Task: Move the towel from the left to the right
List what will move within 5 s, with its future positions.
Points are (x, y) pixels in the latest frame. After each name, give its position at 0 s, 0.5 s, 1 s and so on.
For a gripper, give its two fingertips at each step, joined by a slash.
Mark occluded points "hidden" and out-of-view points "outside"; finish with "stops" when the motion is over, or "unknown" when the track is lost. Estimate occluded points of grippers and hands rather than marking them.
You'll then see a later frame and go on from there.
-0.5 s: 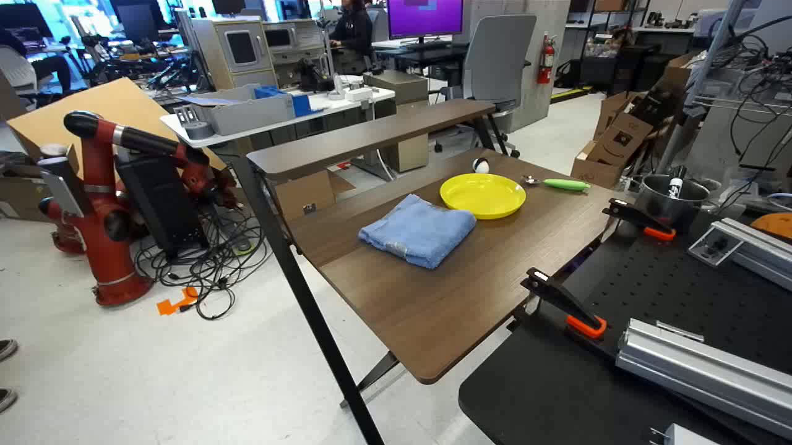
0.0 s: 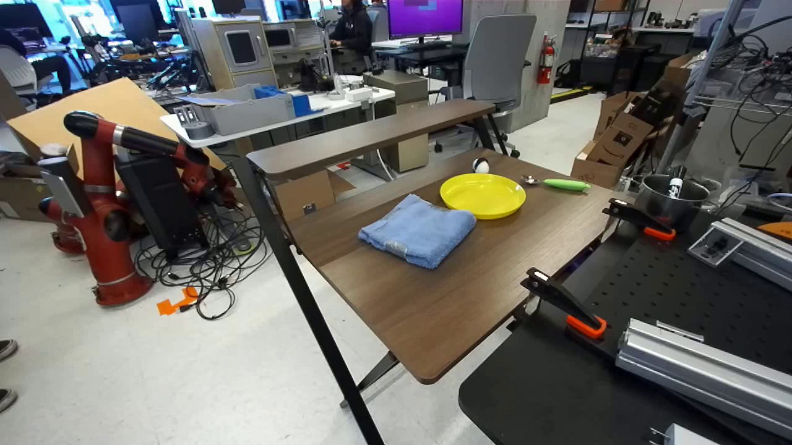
gripper: outside outside (514, 5)/outside (465, 54)/(426, 61) (450, 98)/(413, 108) (443, 137)/(408, 150) (439, 171)/(407, 186) (430, 193)/(399, 209) (427, 211)/(397, 229) (423, 220)/(395, 240) (423, 237)/(398, 263)

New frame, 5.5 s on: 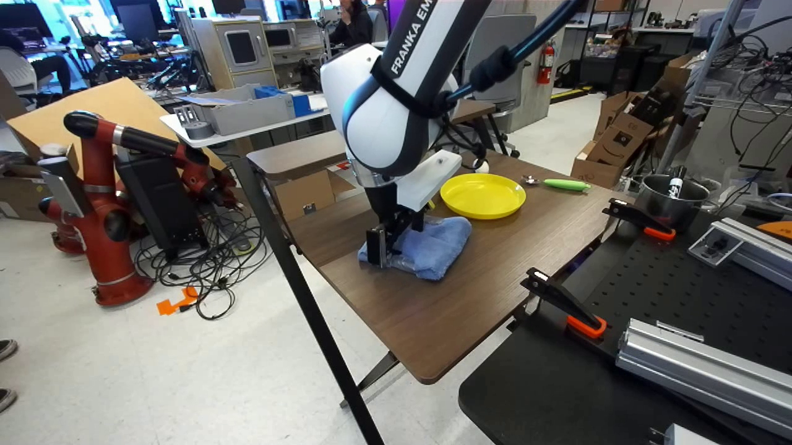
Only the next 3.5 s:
blue folded towel: (416, 241) (430, 246) (453, 244) (480, 242) (501, 240) (505, 239) (494, 238) (489, 237)
yellow plate: (483, 195) (483, 195) (484, 195) (487, 194) (497, 190) stops
gripper: (422, 239)/(400, 269) (432, 243)/(413, 275) (456, 240)/(438, 271) (479, 238)/(463, 269) (501, 235)/(484, 265) (504, 235)/(487, 264) (491, 223)/(473, 251) (479, 184)/(458, 207)

